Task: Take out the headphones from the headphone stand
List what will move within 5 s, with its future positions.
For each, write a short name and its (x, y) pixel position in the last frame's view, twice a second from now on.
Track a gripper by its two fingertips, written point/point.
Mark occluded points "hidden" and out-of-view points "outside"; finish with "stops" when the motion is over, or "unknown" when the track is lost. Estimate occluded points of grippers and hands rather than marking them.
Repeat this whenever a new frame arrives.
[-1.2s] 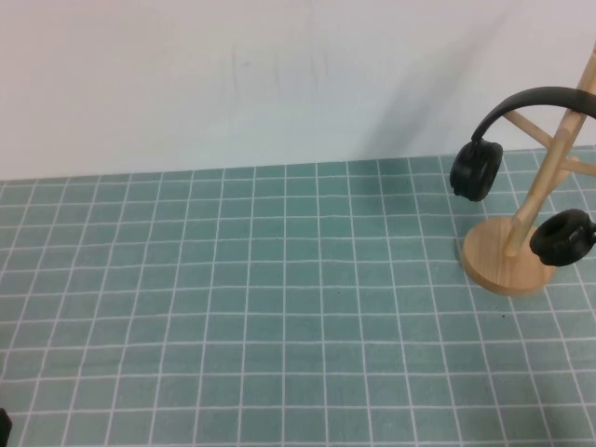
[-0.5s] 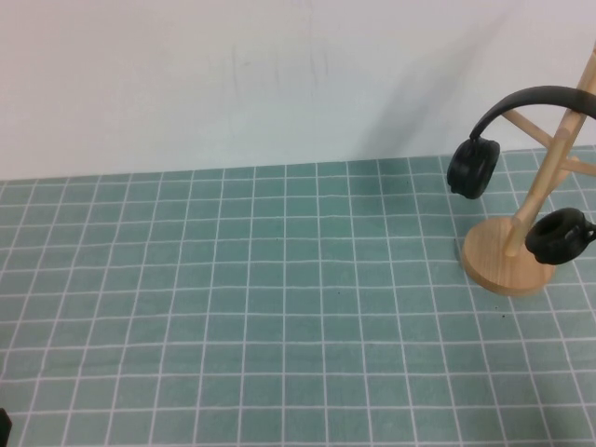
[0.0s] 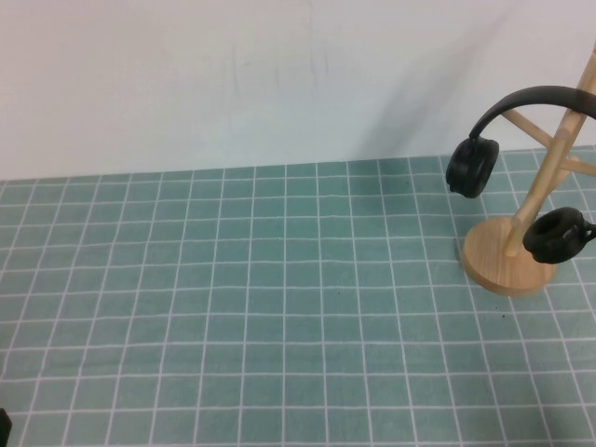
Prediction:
black headphones: (534, 172) (535, 173) (536, 174) (537, 174) (534, 172) (536, 173) (537, 174) (534, 172) (535, 173) (537, 174) (523, 186)
black robot gripper: outside outside outside outside outside (550, 310)/(591, 317) (510, 263)/(575, 272) outside (575, 147)/(594, 163) (571, 141)/(593, 149) (585, 138)/(594, 142)

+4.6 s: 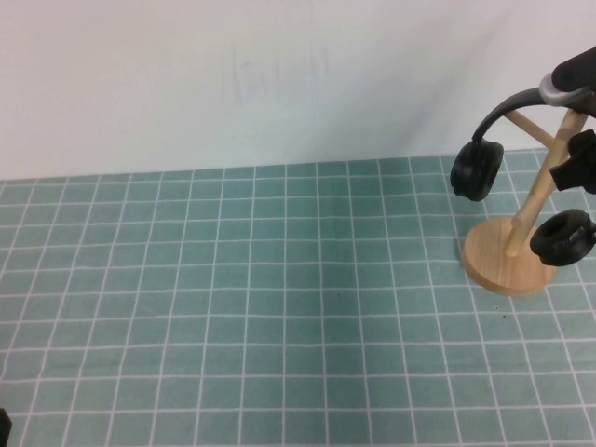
black headphones: (537, 174) (520, 189) (498, 258) (319, 352) (311, 361) (308, 365) stops
black robot gripper: (570, 140)/(592, 145) (589, 138)/(594, 142) (585, 193)/(594, 198) (379, 264)/(391, 274) (354, 288)/(366, 296) (340, 294)/(377, 300) (401, 278)/(461, 287) outside outside outside outside

